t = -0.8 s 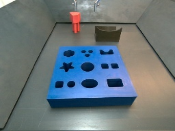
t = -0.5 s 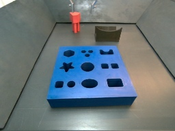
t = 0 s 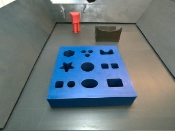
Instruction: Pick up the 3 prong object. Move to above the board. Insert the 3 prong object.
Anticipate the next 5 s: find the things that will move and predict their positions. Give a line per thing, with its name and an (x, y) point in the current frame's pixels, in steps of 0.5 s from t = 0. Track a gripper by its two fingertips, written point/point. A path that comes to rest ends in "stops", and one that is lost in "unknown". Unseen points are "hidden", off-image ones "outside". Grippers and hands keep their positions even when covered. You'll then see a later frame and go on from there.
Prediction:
red three-prong peg: (75, 22) (71, 21) (70, 21) (70, 21) (68, 17) (65, 12) (62, 5) (60, 0) (62, 0) (67, 0) hidden
gripper: (82, 18)/(67, 18) (78, 18)/(64, 19) (74, 19)/(67, 19) (73, 19)/(67, 19) (72, 18)/(65, 19) (69, 12)/(62, 12) (66, 1)/(58, 1) outside outside outside outside

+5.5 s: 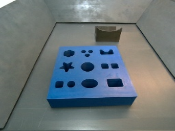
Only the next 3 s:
red three-prong peg: hidden (91, 0) (92, 11) (91, 24) (87, 33) (86, 38) (82, 42)
blue board with shaped holes: (90, 74) (90, 74) (90, 74) (90, 74) (90, 74) (90, 74) (86, 74)
gripper: outside outside (100, 5)/(87, 3) (97, 23)/(85, 22) (92, 30)/(81, 30) (92, 36)/(82, 35) (86, 40)/(76, 39)

